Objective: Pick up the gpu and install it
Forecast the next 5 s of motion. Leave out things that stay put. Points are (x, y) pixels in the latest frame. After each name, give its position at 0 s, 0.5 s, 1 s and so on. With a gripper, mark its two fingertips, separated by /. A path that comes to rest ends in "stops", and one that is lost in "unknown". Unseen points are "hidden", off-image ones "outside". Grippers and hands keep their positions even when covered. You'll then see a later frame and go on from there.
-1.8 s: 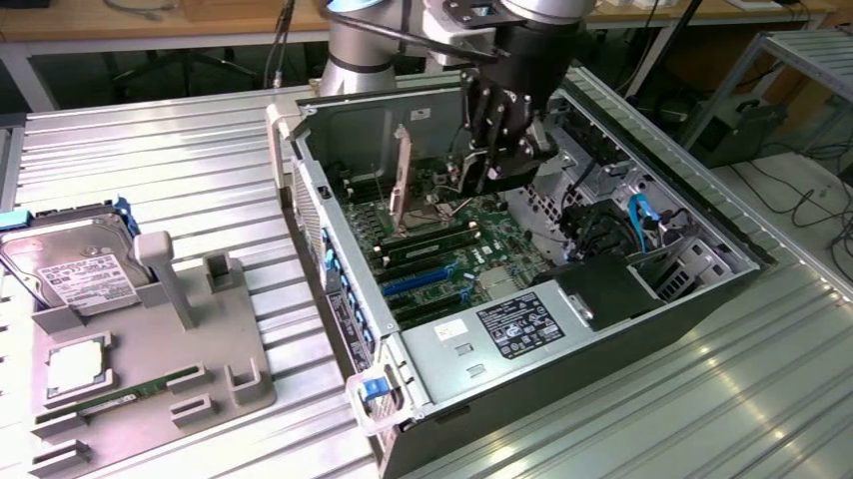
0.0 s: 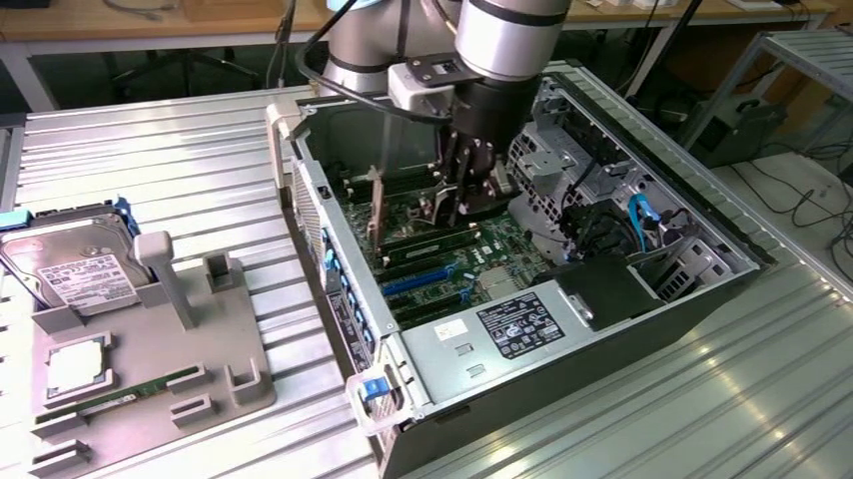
graphics card with metal bracket: (412, 220) (410, 225) (408, 231) (406, 237) (404, 243) (401, 250) (399, 254) (397, 259) (396, 263) stops
gripper: (451, 210)/(458, 221) (448, 216)/(455, 227) (446, 222)/(452, 234) (444, 229)/(451, 240) (442, 233)/(449, 245) (438, 239)/(444, 251) (436, 245)/(442, 256) (432, 250)/(439, 262) (429, 256)/(435, 267) stops

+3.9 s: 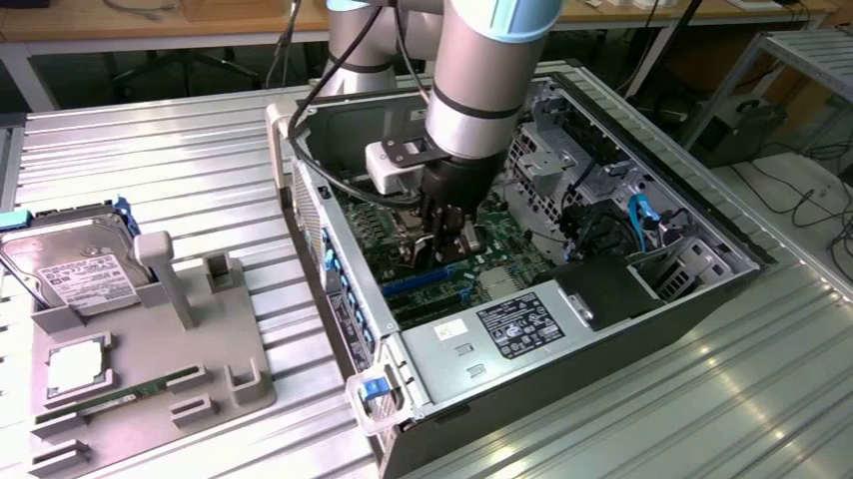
graphics card with metal bracket: (396, 262) (396, 264) (396, 267) (396, 269) (396, 271) (396, 273) stops
gripper: (429, 255)/(435, 266) (426, 259)/(432, 271) (425, 260)/(431, 272) (423, 263)/(429, 275) (422, 267)/(428, 278) (422, 268)/(428, 279) (422, 271)/(427, 282) (421, 272)/(427, 284) (421, 272)/(427, 283) (423, 261)/(432, 278) (426, 249)/(435, 266)

